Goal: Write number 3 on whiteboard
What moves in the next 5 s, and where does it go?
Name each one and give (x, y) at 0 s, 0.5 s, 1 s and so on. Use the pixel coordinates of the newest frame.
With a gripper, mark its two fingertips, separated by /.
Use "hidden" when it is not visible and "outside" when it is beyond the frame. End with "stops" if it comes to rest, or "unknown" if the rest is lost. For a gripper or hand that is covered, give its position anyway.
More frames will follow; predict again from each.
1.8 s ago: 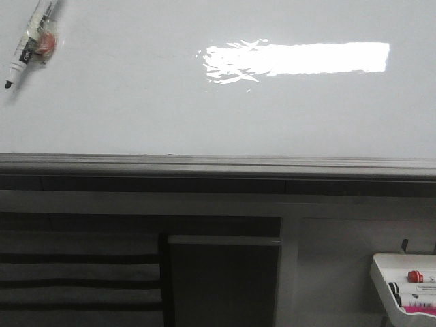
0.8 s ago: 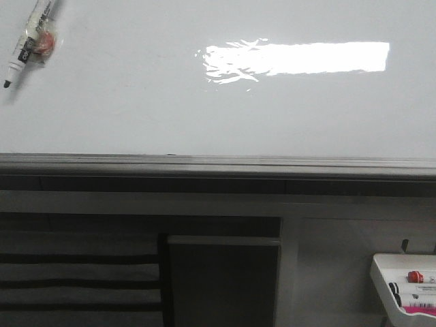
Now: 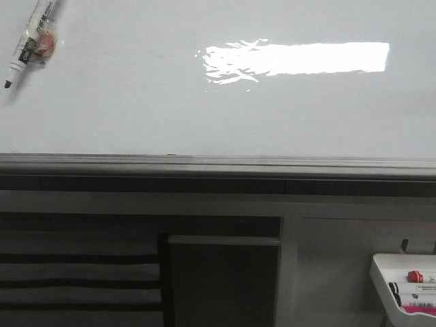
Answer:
black marker with taped red magnet: (33, 38) (33, 38) (33, 38) (33, 38) (33, 38) (33, 38) (39, 38) (64, 37) (100, 37) (136, 37) (150, 37)
left gripper: outside outside outside outside (22, 56)/(14, 42) (34, 64)/(25, 43) (45, 69)/(36, 46) (63, 72)/(55, 48) (91, 78)/(83, 48) (120, 84)/(111, 49) (131, 86)/(123, 49)

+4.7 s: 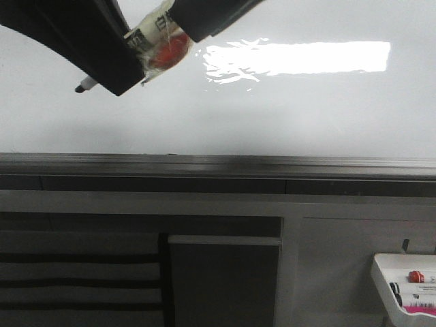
black marker with taped red magnet: (150, 37) (150, 37) (150, 37) (172, 40) (271, 3) (280, 2) (256, 3) (255, 13) (252, 54) (240, 76) (214, 49)
left gripper: (131, 86)/(123, 49) (131, 86)/(123, 49) (131, 86)/(123, 49) (140, 81)/(146, 46) outside outside (26, 22)/(23, 4) (41, 38)/(34, 21) (38, 23)/(31, 7) (39, 18)/(32, 3) (61, 15)/(54, 1)
right gripper: (183, 27)/(203, 25) (179, 26)/(195, 24) (177, 25)/(191, 23) (194, 33)/(208, 30) outside outside outside (264, 5)/(279, 5) (259, 43)/(274, 46) (245, 69)/(261, 71) outside

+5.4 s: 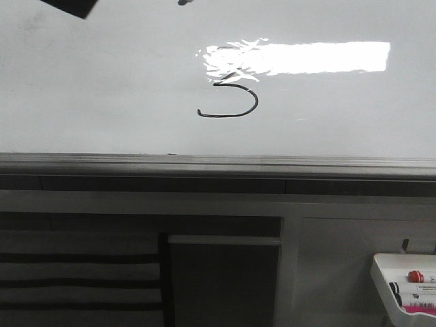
black marker with taped red magnet: (185, 1) hidden (178, 4) (129, 18) (59, 36) (25, 44) stops
left gripper: (89, 12)/(83, 0) (188, 27)/(190, 9) (229, 23)/(225, 5) (149, 49)/(135, 26) (65, 73)/(60, 46) (45, 78)/(44, 48) (54, 68)/(46, 37) outside outside outside outside

